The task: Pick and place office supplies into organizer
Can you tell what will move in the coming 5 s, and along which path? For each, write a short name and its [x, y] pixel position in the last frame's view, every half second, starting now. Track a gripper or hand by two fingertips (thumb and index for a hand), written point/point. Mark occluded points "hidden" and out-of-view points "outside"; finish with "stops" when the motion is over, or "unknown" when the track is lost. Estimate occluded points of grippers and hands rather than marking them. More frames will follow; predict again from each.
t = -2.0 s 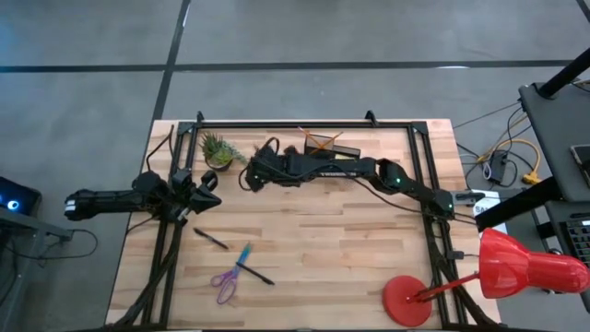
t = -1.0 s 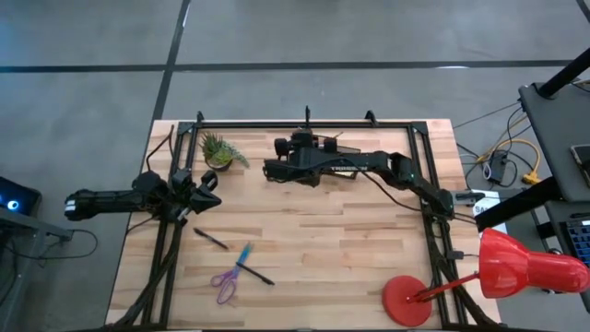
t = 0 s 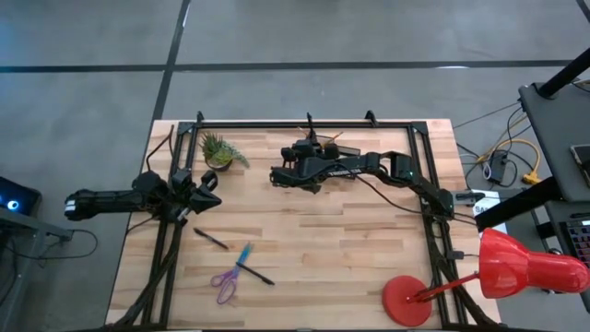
black pen: [312, 130] [313, 136] [313, 135] [312, 131] [318, 123] [321, 120] hidden [319, 142] stops
robot's right gripper: [313, 132]/[313, 132] [314, 140]/[315, 140] [314, 137]/[315, 137] [312, 132]/[313, 132] [319, 124]/[320, 124] [321, 122]/[322, 122] [317, 124]/[322, 124] [288, 145]/[293, 143] [251, 218]/[253, 213] [253, 265]/[254, 256] [248, 271]/[249, 262]

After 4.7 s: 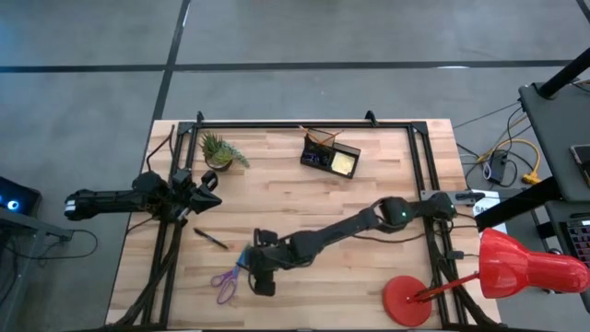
black pen: [255, 274] hidden hidden hidden hidden hidden [266, 210] [252, 220] [273, 199] [294, 177] [316, 150]
robot's right gripper: [251, 272]/[252, 262] [247, 269]/[249, 259] [251, 260]/[251, 259] [248, 251]/[249, 250] [313, 203]/[313, 202] [301, 178]/[302, 176] [249, 208]/[251, 208] [244, 209]/[244, 210] [271, 177]/[272, 178] [284, 172]/[284, 173] [312, 143]/[312, 144]

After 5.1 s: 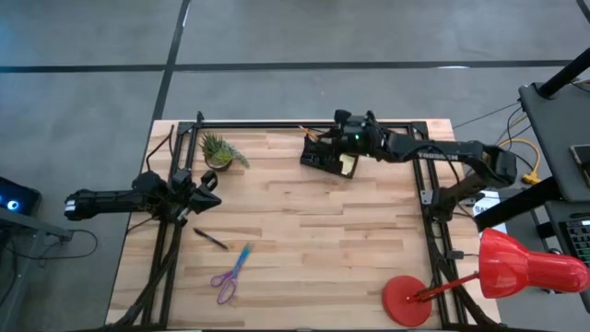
human hand: outside [324, 330]/[332, 326] [326, 330]/[332, 320] [327, 329]/[334, 315] [332, 329]/[338, 313] outside outside outside outside outside outside
robot's right gripper: [315, 139]/[315, 140] [308, 134]/[308, 135] [316, 137]/[315, 138] [322, 133]/[321, 137] [320, 133]/[319, 137] [310, 112]/[312, 114] [295, 116]/[297, 117] [289, 119]/[290, 120] [275, 132]/[277, 131] [273, 166]/[274, 164] [252, 167]/[253, 165]

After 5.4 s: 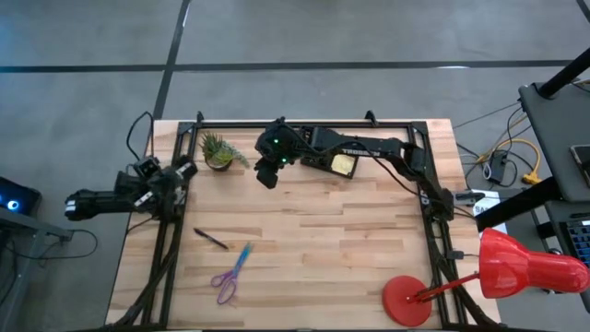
robot's left gripper: [173, 177]/[173, 177] [172, 165]/[172, 165] [196, 169]/[196, 169] [180, 174]/[180, 174] [190, 182]/[190, 182] [206, 206]/[206, 206] [215, 224]/[215, 224] [221, 240]/[221, 240] [220, 243]/[220, 243] [216, 246]/[216, 253] [216, 239]/[215, 246]
robot's right gripper: [255, 169]/[256, 167] [253, 177]/[254, 174] [246, 202]/[247, 199] [233, 219]/[233, 216] [233, 235]/[234, 232] [237, 199]/[239, 197] [250, 170]/[252, 167] [256, 175]/[257, 172] [257, 178]/[257, 174] [260, 178]/[260, 169] [260, 177]/[260, 168]

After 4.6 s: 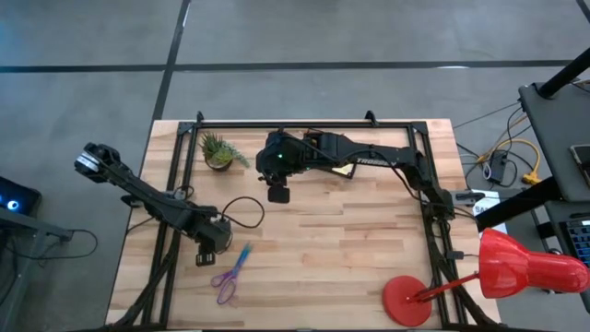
robot's left gripper: [218, 243]/[218, 250] [215, 238]/[214, 246] [213, 238]/[212, 245] [212, 241]/[212, 242] [219, 240]/[219, 241] [245, 225]/[245, 226] [258, 209]/[258, 210] [261, 205]/[260, 206] [271, 189]/[270, 190] [277, 190]/[274, 196] [269, 206]/[269, 210]
robot's right gripper: [260, 178]/[260, 169] [260, 177]/[260, 168] [260, 177]/[260, 168] [260, 176]/[260, 168] [272, 171]/[273, 164] [316, 166]/[317, 160] [326, 186]/[327, 181] [326, 177]/[329, 175] [326, 183]/[329, 183] [324, 181]/[327, 180] [324, 186]/[326, 185]

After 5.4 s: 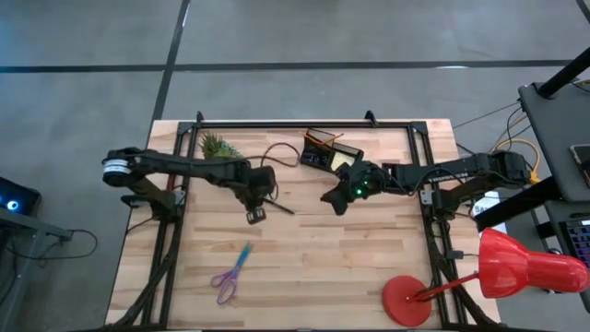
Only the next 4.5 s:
robot's left gripper: [262, 204]/[262, 204] [266, 197]/[266, 197] [264, 197]/[264, 197] [259, 194]/[259, 194] [259, 193]/[259, 193] [260, 194]/[260, 194] [259, 196]/[259, 196] [260, 198]/[260, 201] [261, 197]/[260, 204] [266, 191]/[265, 199]
robot's right gripper: [321, 199]/[322, 197] [316, 216]/[317, 213] [287, 222]/[289, 219] [293, 214]/[295, 210] stops

